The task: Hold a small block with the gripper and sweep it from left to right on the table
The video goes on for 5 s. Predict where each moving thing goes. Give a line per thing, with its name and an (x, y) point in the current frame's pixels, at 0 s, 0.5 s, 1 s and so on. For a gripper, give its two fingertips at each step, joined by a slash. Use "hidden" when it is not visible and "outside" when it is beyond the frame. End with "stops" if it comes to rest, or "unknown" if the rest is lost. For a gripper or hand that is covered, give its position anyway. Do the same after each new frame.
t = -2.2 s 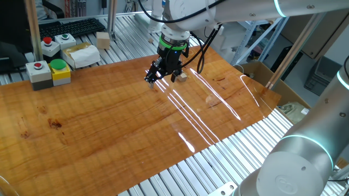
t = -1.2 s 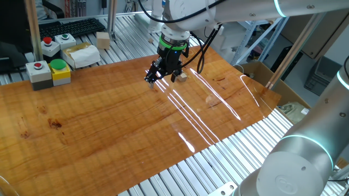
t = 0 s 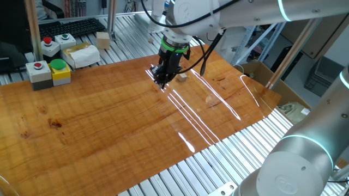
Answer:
gripper: (160, 89)/(161, 89) (160, 88)/(160, 88) (160, 89)/(160, 89) (160, 89)/(160, 89) (160, 89)/(160, 89) (160, 89)/(160, 89) (160, 89)/(160, 89) (152, 90)/(152, 90) (147, 90)/(147, 90) stops

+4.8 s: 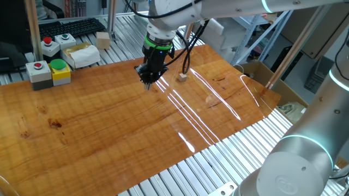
gripper: (146, 89)/(146, 89) (147, 90)/(147, 90) (146, 90)/(146, 90) (149, 89)/(149, 89) (161, 85)/(161, 85) (173, 80)/(173, 80) (178, 74)/(178, 74) (182, 69)/(182, 69) (184, 68)/(184, 68) stops

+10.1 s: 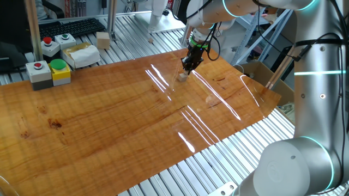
small wooden block: (182, 77) (181, 77) (181, 77) (181, 77) (181, 77) (181, 77) (181, 77) (181, 78) (180, 78) (178, 79) (175, 80)
gripper: (186, 73)/(187, 73) (184, 72)/(191, 71) (181, 74)/(188, 73) (179, 74)/(186, 73) (177, 75)/(187, 73) (177, 76)/(186, 75) (178, 78)/(184, 76) (179, 78)/(183, 77) (177, 79)/(181, 78) (175, 80)/(179, 79) (173, 80)/(177, 80)

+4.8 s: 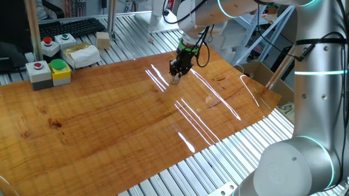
small wooden block: (176, 80) (174, 81) (174, 82) (173, 82) (173, 82) (173, 82) (173, 82) (173, 82) (172, 82) (170, 82) (165, 84)
gripper: (173, 79)/(178, 79) (172, 80)/(177, 80) (171, 81)/(176, 80) (171, 81)/(175, 80) (171, 81)/(175, 80) (171, 81)/(176, 80) (171, 81)/(175, 79) (171, 81)/(175, 80) (170, 81)/(174, 80) (168, 82)/(172, 80) (164, 82)/(168, 81)

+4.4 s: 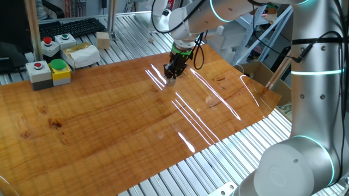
small wooden block: (171, 82) (166, 83) (161, 85) (156, 86) (150, 88) (145, 91) (141, 93) (138, 94) stops
gripper: (169, 82)/(173, 80) (165, 82)/(169, 81) (159, 84)/(164, 82) (153, 86)/(158, 85) (147, 89)/(152, 88) (141, 91)/(146, 91) (137, 93)/(143, 93) (134, 94)/(140, 94) (132, 96)/(140, 95) (130, 93)/(145, 91) (135, 94)/(156, 90)

